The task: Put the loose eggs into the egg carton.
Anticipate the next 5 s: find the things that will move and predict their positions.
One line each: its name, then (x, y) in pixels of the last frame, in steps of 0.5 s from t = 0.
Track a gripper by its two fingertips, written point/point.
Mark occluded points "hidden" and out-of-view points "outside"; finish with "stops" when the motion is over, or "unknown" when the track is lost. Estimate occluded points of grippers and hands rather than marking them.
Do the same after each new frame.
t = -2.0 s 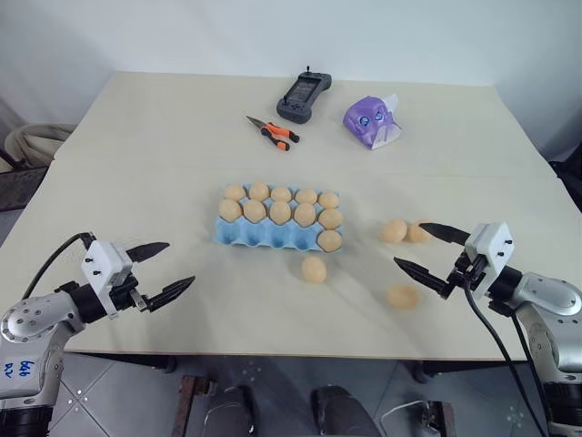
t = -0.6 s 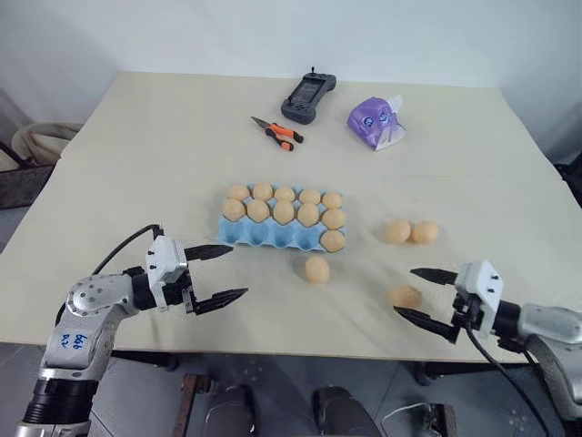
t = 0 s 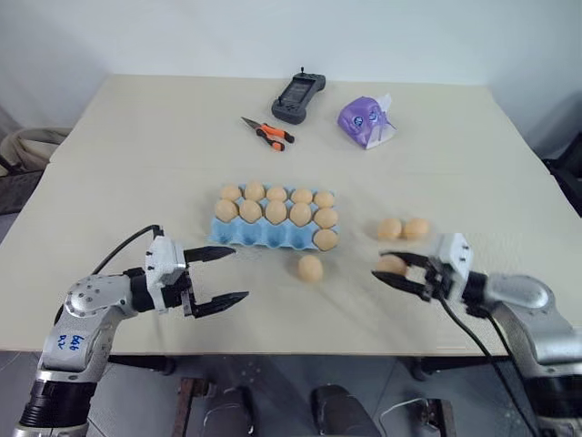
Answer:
brown egg: (391, 267) (299, 233) (302, 235) (305, 237) (304, 238) (303, 238) (294, 237) hidden (302, 237) stops
brown egg: (416, 229) (423, 230) (424, 231) (425, 232) (423, 231) (423, 230) (361, 197) (270, 223) (276, 235) stops
brown egg: (389, 229) (396, 230) (396, 231) (397, 232) (388, 230) (376, 227) (349, 224) hidden hidden (344, 226) (347, 227)
left gripper: (236, 250)/(249, 292) (201, 244)/(223, 278) (207, 239)/(227, 274) (213, 235)/(231, 269) (213, 237)/(233, 271) (210, 240)/(232, 274) (204, 236)/(227, 269) (182, 243)/(208, 271) (192, 239)/(218, 270) (223, 232)/(245, 266) (225, 237)/(246, 270)
right gripper: (379, 254)/(371, 272) (292, 218)/(282, 240) (373, 236)/(352, 259) (453, 254)/(422, 278) (448, 238)/(420, 259) (415, 216)/(397, 230) (349, 181)/(336, 201) (263, 203)/(251, 230) (296, 195)/(276, 229) (446, 254)/(412, 276) (410, 240)/(380, 264)

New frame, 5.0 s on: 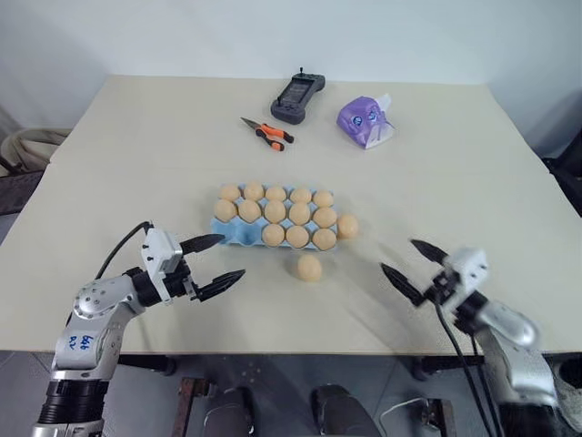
brown egg: (347, 227) (354, 226) (349, 216) (350, 223) (348, 223) (344, 222) (362, 197) (254, 216) (248, 228) (251, 234) (250, 234)
left gripper: (225, 237)/(246, 270) (210, 244)/(233, 277) (204, 244)/(229, 276) (198, 243)/(225, 274) (197, 240)/(225, 271) (197, 241)/(225, 273) (194, 239)/(222, 269) (155, 243)/(189, 264) (175, 243)/(206, 268) (198, 239)/(225, 269) (201, 240)/(225, 271)
right gripper: (410, 240)/(380, 264) (363, 215)/(345, 236) (350, 223)/(344, 229) (373, 233)/(364, 251) (360, 208)/(345, 237) (336, 211)/(329, 234) (355, 186)/(344, 206) (246, 203)/(237, 229) (287, 216)/(275, 247) (349, 225)/(331, 262) (410, 259)/(386, 288)

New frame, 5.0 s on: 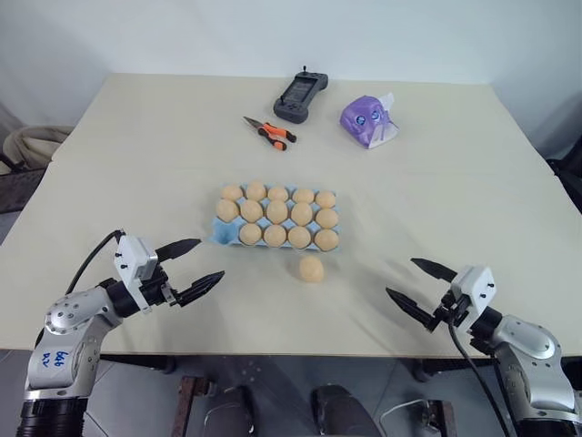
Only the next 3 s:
brown egg: (250, 234) (252, 235) (250, 235) (249, 235) (243, 235) (234, 236) (244, 235)
brown egg: (311, 269) (314, 271) (311, 272) (279, 254) (231, 225) (207, 231) (216, 230)
left gripper: (201, 240)/(225, 271) (206, 257)/(224, 296) (213, 267)/(228, 309) (177, 257)/(205, 285) (143, 252)/(180, 268) (141, 250)/(179, 266) (152, 239)/(189, 260)
right gripper: (410, 259)/(386, 288) (342, 256)/(324, 288) (310, 260)/(294, 293) (276, 240)/(264, 259) (230, 211)/(217, 233) (206, 218)/(190, 243) (300, 212)/(286, 250)

